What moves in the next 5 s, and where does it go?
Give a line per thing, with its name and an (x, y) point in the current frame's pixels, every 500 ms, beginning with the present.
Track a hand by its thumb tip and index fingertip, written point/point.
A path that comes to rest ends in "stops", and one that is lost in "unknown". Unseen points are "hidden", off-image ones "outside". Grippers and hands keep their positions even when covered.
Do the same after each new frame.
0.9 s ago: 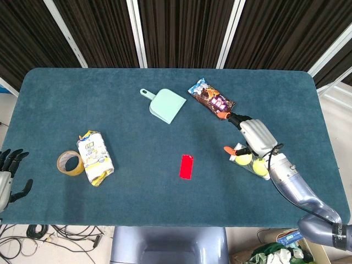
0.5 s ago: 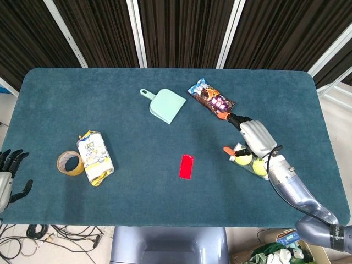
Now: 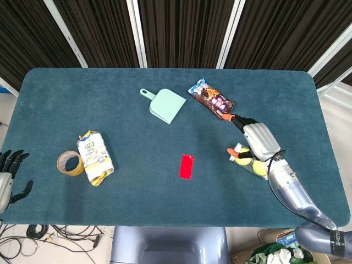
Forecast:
right hand: (228, 150)/(223, 116) (224, 152)/(219, 122) (209, 165)/(204, 147) (201, 166)/(197, 155) (197, 162)/(195, 153) (195, 163)/(194, 153) (192, 164)/(191, 154) (191, 165)/(190, 155) stops

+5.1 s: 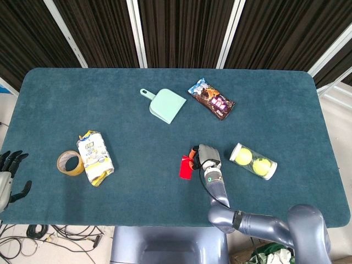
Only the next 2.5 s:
red strip of tape: (186, 167) (186, 168) (186, 169) (187, 170) (193, 158) (199, 141)
right hand: (190, 162)/(190, 157) (189, 160)/(190, 157) (188, 161)/(189, 158) (191, 165)/(192, 163) (201, 155)/(201, 153) (209, 136)/(210, 134)

